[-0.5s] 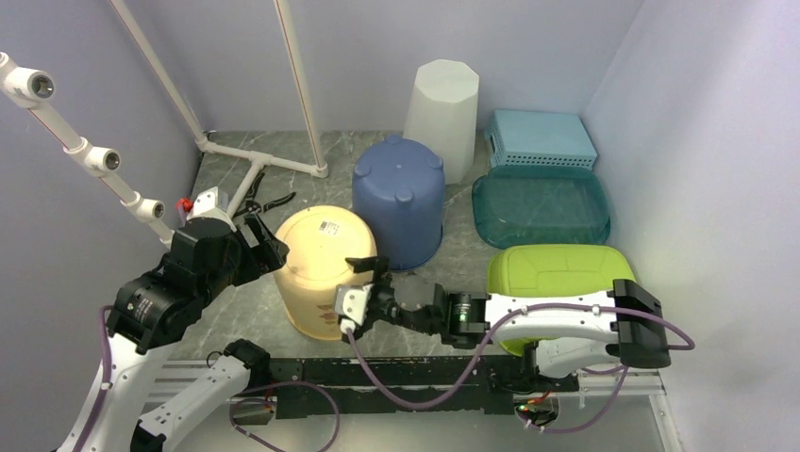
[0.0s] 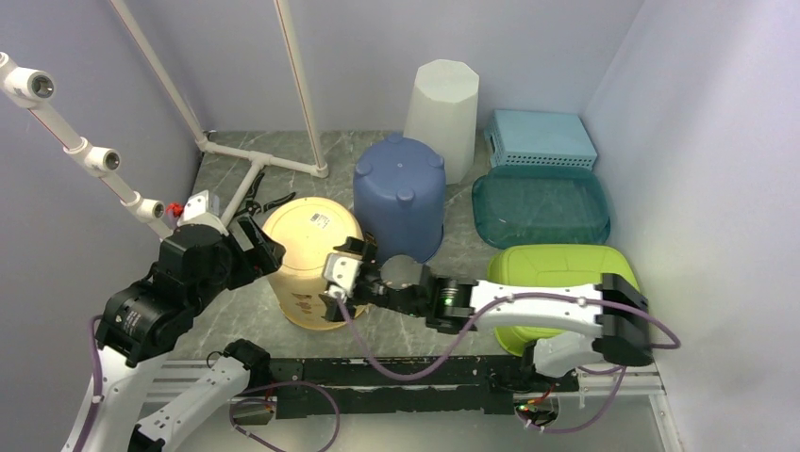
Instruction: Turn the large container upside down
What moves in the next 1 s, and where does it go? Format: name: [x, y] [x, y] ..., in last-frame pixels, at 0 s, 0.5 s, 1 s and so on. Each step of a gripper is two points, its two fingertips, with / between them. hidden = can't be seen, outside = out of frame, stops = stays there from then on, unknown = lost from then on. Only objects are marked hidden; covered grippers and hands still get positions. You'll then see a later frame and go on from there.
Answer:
robot's left gripper: [246, 261]/[283, 247] [244, 224]/[286, 217] [240, 189]/[283, 180]
robot's right gripper: [319, 294]/[332, 249] [420, 203]/[461, 184] [498, 185]/[535, 195]

